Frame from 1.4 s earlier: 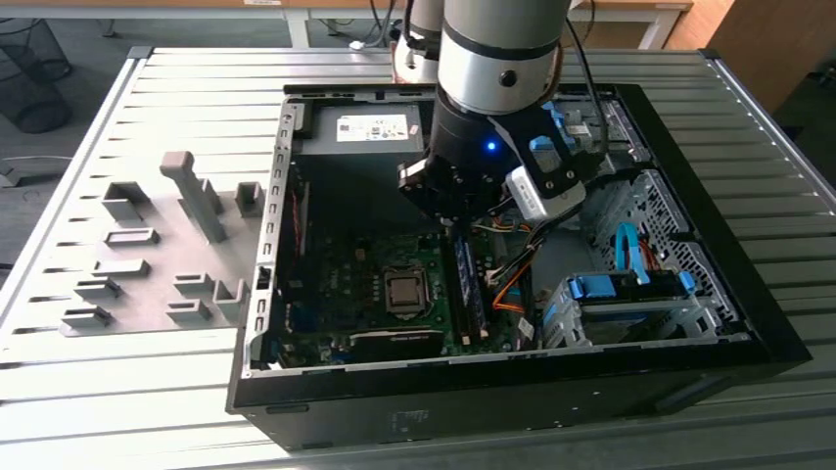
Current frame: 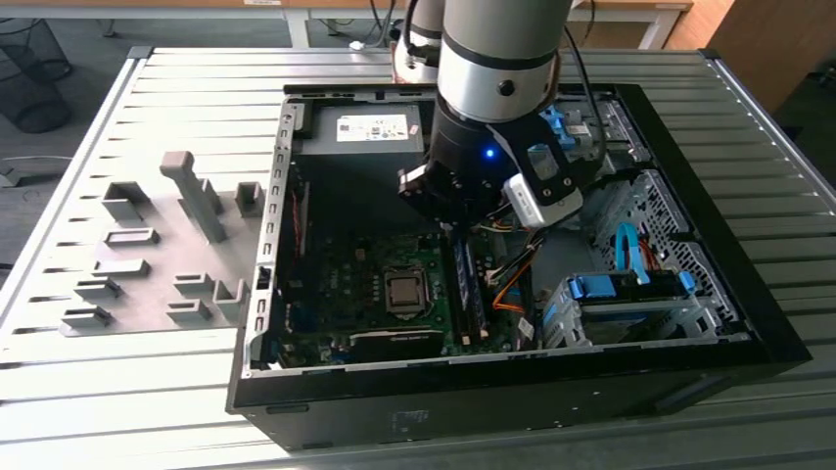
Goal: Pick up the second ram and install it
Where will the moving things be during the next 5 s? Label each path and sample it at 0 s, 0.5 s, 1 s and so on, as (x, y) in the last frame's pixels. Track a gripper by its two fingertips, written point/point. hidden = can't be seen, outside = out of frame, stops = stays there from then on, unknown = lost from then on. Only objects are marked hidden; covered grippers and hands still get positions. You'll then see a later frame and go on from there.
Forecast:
gripper: (457, 241)/(453, 241) (457, 247)/(454, 247) (457, 252)/(454, 252) (456, 256)/(453, 256) (457, 260)/(453, 260) (457, 260)/(454, 260) (456, 264)/(453, 264) stops

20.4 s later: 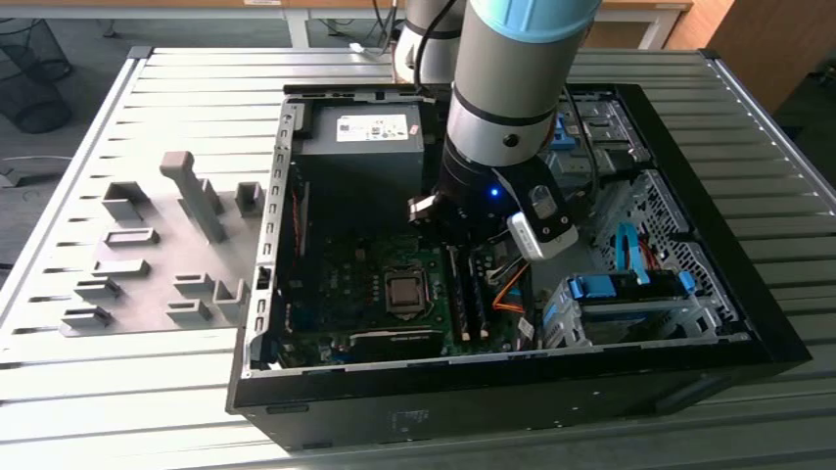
gripper: (458, 261)/(458, 261) (458, 260)/(457, 260) (458, 260)/(457, 260) (458, 262)/(457, 262) (459, 268)/(458, 268) (460, 273)/(459, 273) (459, 279)/(459, 279) (459, 281)/(459, 281) stops

